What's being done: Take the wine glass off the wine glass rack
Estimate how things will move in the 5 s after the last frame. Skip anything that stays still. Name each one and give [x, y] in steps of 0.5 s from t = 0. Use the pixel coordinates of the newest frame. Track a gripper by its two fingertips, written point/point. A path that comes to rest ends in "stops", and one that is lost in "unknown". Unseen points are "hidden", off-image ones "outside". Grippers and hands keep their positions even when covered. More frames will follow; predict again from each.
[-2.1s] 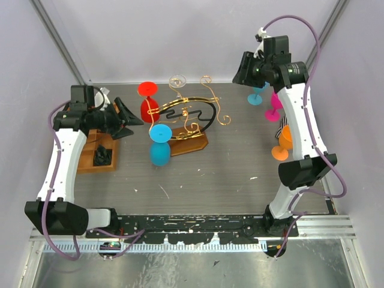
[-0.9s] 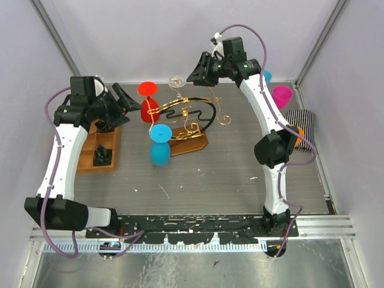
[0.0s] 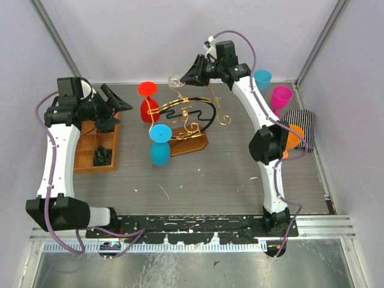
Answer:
clear champagne flute: [178, 95] [178, 94] [178, 89] [177, 96] [179, 97] [187, 92] [190, 80] [186, 82] [184, 83] stops
robot's left gripper: [120, 121]/[131, 107] [119, 123]/[130, 110] [118, 124]/[129, 110] [119, 126]/[130, 112] [118, 125]/[129, 109] [121, 108]/[128, 90] [144, 70]/[147, 50] [171, 77]/[177, 57] [182, 81]/[188, 64] [181, 83]/[189, 66] [183, 80]/[188, 69]
robot's right gripper: [180, 82]/[182, 83] [181, 82]/[181, 83] [179, 76]/[179, 76] [174, 82]/[174, 82] [182, 84]/[182, 85] [192, 81]/[193, 81] [194, 94]/[194, 93] [191, 96]/[192, 95] [187, 99]/[188, 99] stops

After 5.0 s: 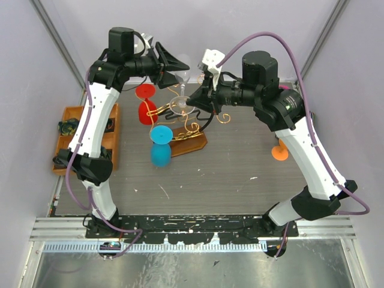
clear champagne flute: [182, 85] [179, 86] [160, 103] [130, 111] [120, 118] [118, 126] [121, 135] [122, 138] [123, 140] [124, 141] [120, 138]
robot's left gripper: [183, 80]/[188, 69] [175, 80]/[182, 70] [164, 96]/[175, 93] [110, 99]/[124, 95] [105, 108]/[118, 104] [107, 116]/[120, 112] [110, 126]/[121, 121] [111, 132]/[121, 127] [113, 131]/[123, 126] [113, 131]/[123, 126] [108, 130]/[119, 124]
robot's right gripper: [186, 101]/[187, 100] [200, 102]/[208, 88] [220, 82]/[233, 75] [210, 81]/[219, 77] [195, 85]/[202, 83] [192, 87]/[199, 86] [189, 91]/[196, 90] [189, 93]/[196, 92] stops

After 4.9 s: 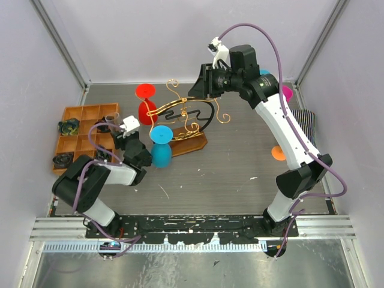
clear champagne flute: [124, 142] [109, 130] [120, 133] [132, 123] [144, 127] [154, 130] [160, 127] [162, 126] [168, 117] [205, 81] [230, 70]
robot's left gripper: [112, 132]/[122, 126] [98, 126]/[110, 120] [111, 125]/[124, 123] [124, 111]/[137, 112] [147, 115]/[158, 118] [153, 116]/[161, 119] [158, 113]/[166, 115] [161, 112]/[168, 114] [158, 111]/[169, 114] [140, 109]/[155, 108] [132, 110]/[148, 109]
robot's right gripper: [188, 94]/[195, 93] [183, 100]/[189, 98] [157, 105]/[162, 101] [151, 101]/[155, 98] [169, 87]/[174, 85] [171, 92]/[171, 88] [158, 98]/[160, 95] [155, 98]/[158, 96] [158, 95]/[161, 93] [197, 54]/[204, 54] [234, 39]/[246, 40]

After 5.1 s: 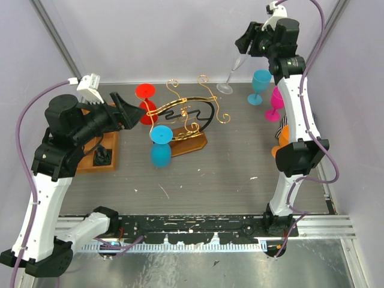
clear champagne flute: [235, 70] [244, 94] [248, 102] stops
red wine glass: [147, 104] [147, 104] [147, 104] [147, 104] [147, 104] [147, 104] [146, 105] [143, 107] [140, 110] stops
robot's left gripper: [129, 110]/[145, 110] [129, 114]/[145, 112] [127, 115]/[143, 112] [115, 115]/[132, 111] [114, 117]/[131, 112] [115, 118]/[132, 113] [115, 122]/[133, 115] [114, 125]/[131, 118] [114, 125]/[131, 118] [112, 127]/[129, 119] [110, 127]/[128, 119]
robot's right gripper: [237, 42]/[250, 43] [243, 71]/[256, 71] [247, 81]/[261, 81] [249, 83]/[262, 84] [241, 85]/[262, 85] [229, 56]/[249, 54] [168, 73]/[179, 74] [152, 88]/[162, 91] [150, 86]/[159, 89] [140, 91]/[150, 93] [142, 94]/[151, 96]

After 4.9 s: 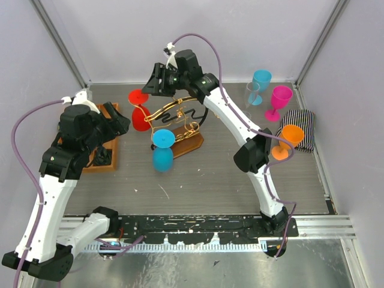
red wine glass: [140, 110] [141, 109] [145, 104] [142, 98] [138, 102] [148, 100] [165, 84] [211, 65] [266, 90] [288, 108] [291, 109]
robot's right gripper: [141, 93]/[151, 94] [143, 96]/[145, 96] [147, 90]/[147, 90] [145, 83]/[145, 84] [139, 85]/[139, 85] [150, 92]/[150, 92] [171, 69]/[171, 69] [207, 52]/[207, 52] [262, 77]/[262, 77] [271, 102]/[271, 102] [270, 107]/[270, 107]

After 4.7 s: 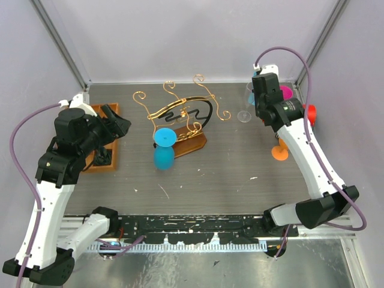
red wine glass: [292, 113] [290, 106] [287, 99] [285, 110] [280, 109] [273, 124] [270, 134] [269, 142] [267, 148] [264, 152] [259, 154]
robot's right gripper: [268, 107]/[268, 107] [269, 109]/[269, 109] [264, 101]/[264, 100] [259, 115]/[260, 115] [254, 116]/[255, 115] [246, 131]/[246, 131] [245, 141]/[245, 141] [245, 150]/[245, 149] [241, 151]/[242, 151] [238, 154]/[238, 154] [235, 157]/[235, 157]

